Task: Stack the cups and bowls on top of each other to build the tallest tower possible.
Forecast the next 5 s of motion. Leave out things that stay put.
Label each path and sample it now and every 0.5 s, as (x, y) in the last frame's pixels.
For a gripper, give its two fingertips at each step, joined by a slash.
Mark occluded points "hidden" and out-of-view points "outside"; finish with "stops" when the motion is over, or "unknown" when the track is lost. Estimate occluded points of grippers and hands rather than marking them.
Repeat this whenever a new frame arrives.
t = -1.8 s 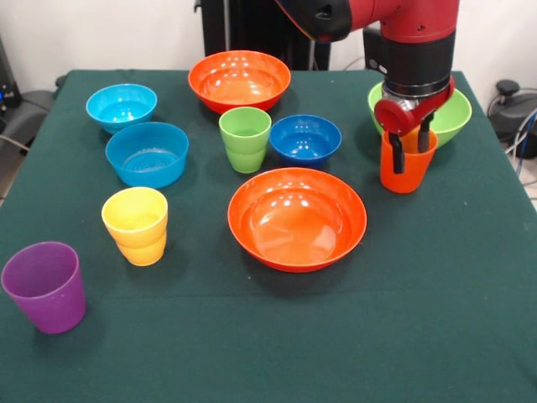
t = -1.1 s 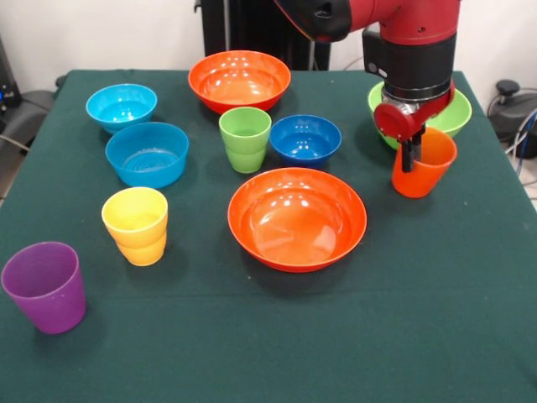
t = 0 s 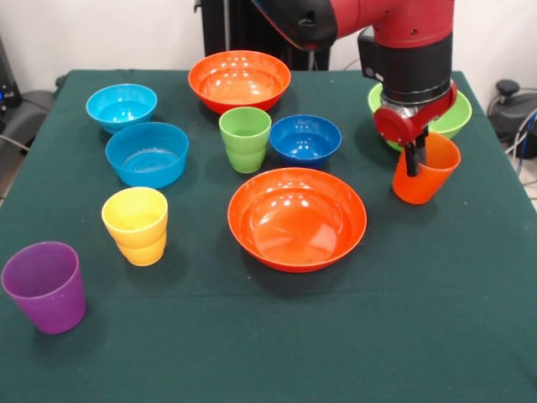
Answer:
orange cup: (425, 167) (440, 163) (449, 153) (456, 147) (477, 141) (484, 143) (476, 156) (473, 165) (454, 168) (438, 167) (421, 166)
gripper: (420, 170)/(420, 170) (429, 168)/(429, 168) (438, 161)/(438, 161) (446, 153)/(446, 153) (465, 148)/(465, 148) (477, 146)/(477, 146) (470, 157)/(470, 157) (466, 162)/(466, 162) (450, 169)/(450, 169) (434, 168)/(434, 168) (417, 168)/(417, 168)

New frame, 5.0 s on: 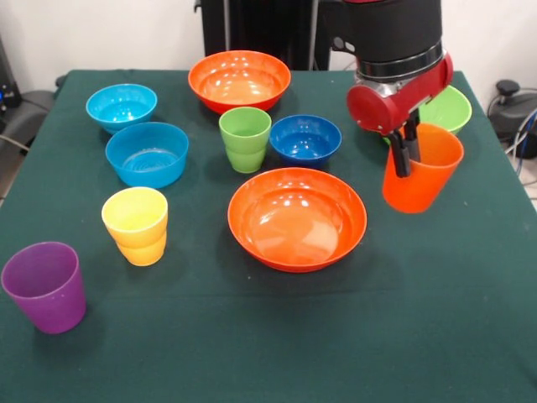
orange cup: (421, 166) (401, 174) (386, 179) (376, 178) (370, 179) (363, 184) (360, 192) (361, 197) (363, 201) (361, 198) (364, 183)
gripper: (411, 169)/(411, 169) (389, 176)/(389, 176) (373, 182)/(373, 182) (364, 186)/(364, 186) (356, 189)/(356, 189) (349, 198)/(349, 198) (347, 207)/(347, 207) (351, 210)/(351, 210) (351, 215)/(351, 215) (349, 210)/(349, 210) (352, 193)/(352, 193)

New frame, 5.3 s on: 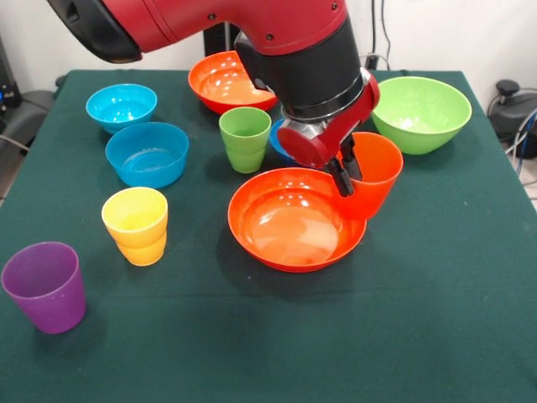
orange cup: (367, 175) (350, 180) (349, 182) (353, 186) (354, 192) (356, 196) (374, 195) (377, 196) (362, 196) (333, 198) (322, 197)
gripper: (356, 186)/(356, 186) (334, 189)/(334, 189) (334, 191)/(334, 191) (341, 191)/(341, 191) (341, 199)/(341, 199) (343, 199)/(343, 199) (365, 199)/(365, 199) (367, 200)/(367, 200) (349, 201)/(349, 201) (318, 202)/(318, 202) (306, 202)/(306, 202)

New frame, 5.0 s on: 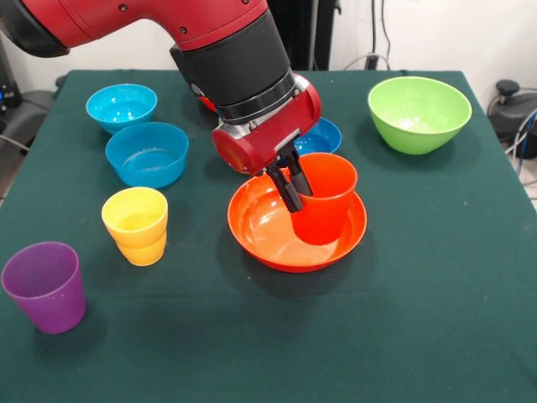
orange cup: (322, 197) (322, 195) (322, 195) (330, 198) (335, 201) (332, 206) (325, 212) (319, 218) stops
gripper: (306, 202)/(306, 202) (307, 199)/(307, 199) (307, 200)/(307, 200) (317, 205)/(317, 205) (324, 207)/(324, 207) (318, 212)/(318, 212) (312, 217)/(312, 217) (322, 207)/(303, 227) (331, 206)/(310, 229) (328, 202)/(306, 225) (353, 180)/(329, 204)

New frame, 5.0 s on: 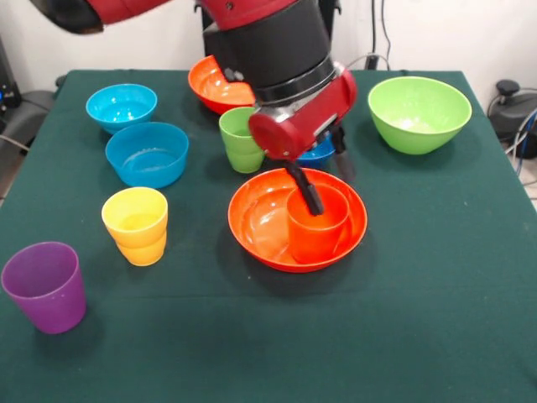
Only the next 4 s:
gripper: (350, 181)/(327, 205) (398, 166)/(377, 191) (419, 145)/(399, 172) (425, 131)/(406, 158) (427, 126)/(408, 153) (424, 131)/(404, 159) (409, 131)/(392, 160) (385, 95)/(368, 121) (353, 49)/(333, 72)

